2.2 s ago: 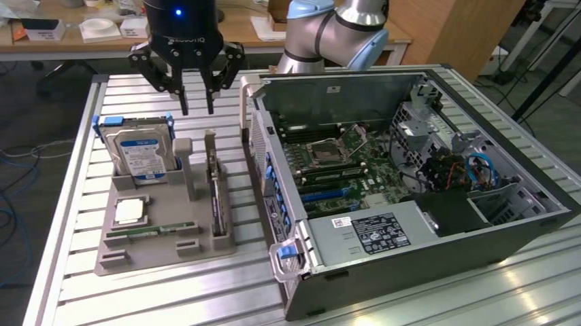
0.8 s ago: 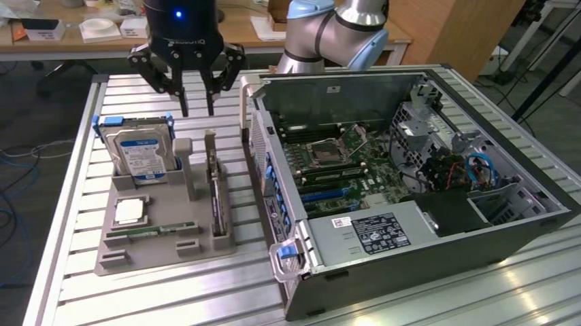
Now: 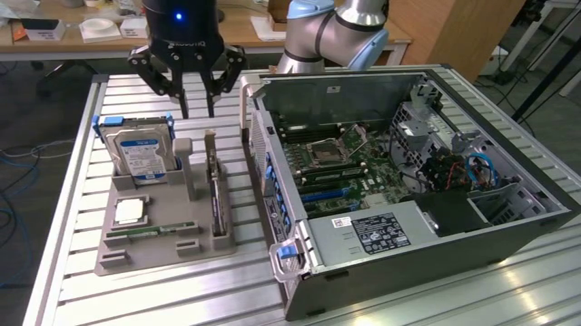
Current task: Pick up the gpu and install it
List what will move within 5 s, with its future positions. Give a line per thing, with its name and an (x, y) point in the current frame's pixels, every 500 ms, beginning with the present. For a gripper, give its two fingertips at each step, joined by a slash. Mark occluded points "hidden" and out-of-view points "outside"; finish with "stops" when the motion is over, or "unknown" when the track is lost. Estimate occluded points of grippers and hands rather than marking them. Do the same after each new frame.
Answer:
gripper: (210, 115)/(187, 117) (210, 117)/(188, 118) (212, 118)/(189, 120) (213, 120)/(191, 121) (214, 122)/(191, 123) (214, 124)/(192, 126) (214, 126)/(192, 127) (214, 128)/(192, 129) (215, 129)/(192, 131) stops

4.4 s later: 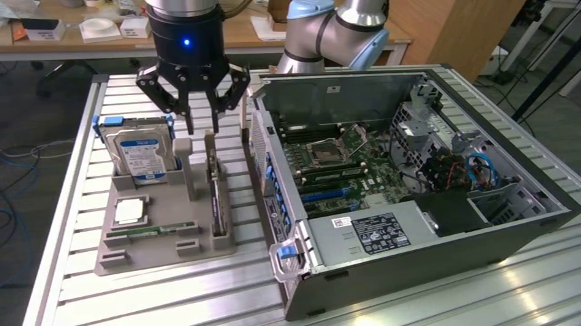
gripper: (215, 131)/(193, 132) (215, 133)/(193, 134) (215, 134)/(193, 136) (215, 136)/(193, 137) (215, 138)/(194, 139) (215, 139)/(194, 141) (216, 141)/(194, 143) stops

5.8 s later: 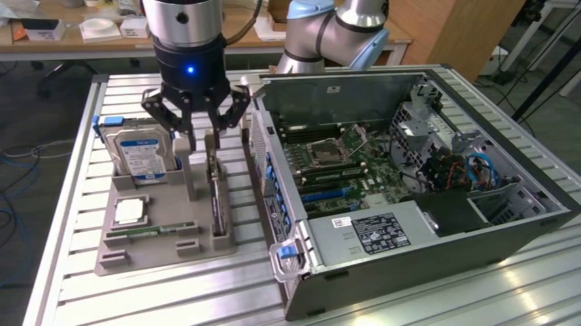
gripper: (216, 147)/(195, 148) (216, 148)/(195, 150) (217, 149)/(195, 151) (217, 151)/(196, 153) (217, 153)/(196, 155) (218, 155)/(197, 157) (219, 158)/(198, 160) (219, 161)/(198, 162) stops

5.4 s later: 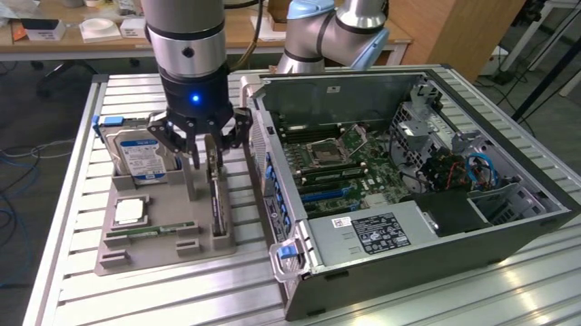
gripper: (219, 165)/(199, 167) (220, 168)/(199, 170) (220, 170)/(199, 172) (220, 173)/(200, 174) (220, 175)/(200, 176) (220, 176)/(200, 178) (221, 178)/(201, 180) (221, 180)/(201, 182) stops

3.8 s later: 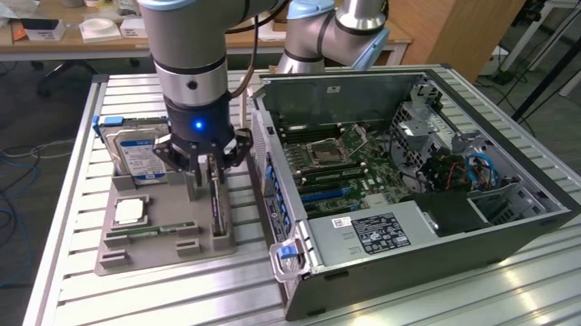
gripper: (221, 182)/(201, 184) (221, 184)/(201, 186) (221, 184)/(201, 186) (222, 186)/(202, 188) (222, 189)/(202, 191) (222, 192)/(203, 194) (222, 195)/(203, 197) stops

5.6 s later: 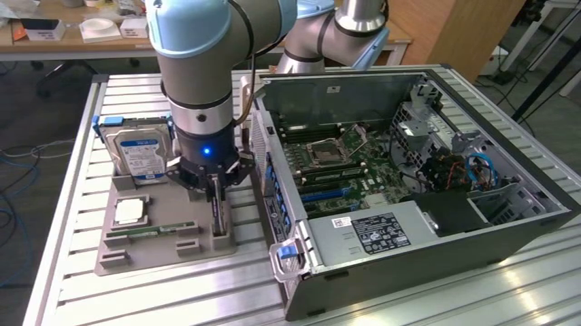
slim graphics card: (216, 191) (217, 191) (217, 191) (217, 191) (217, 191) (217, 191) (218, 190) (218, 190) (218, 188) (217, 183) (217, 179)

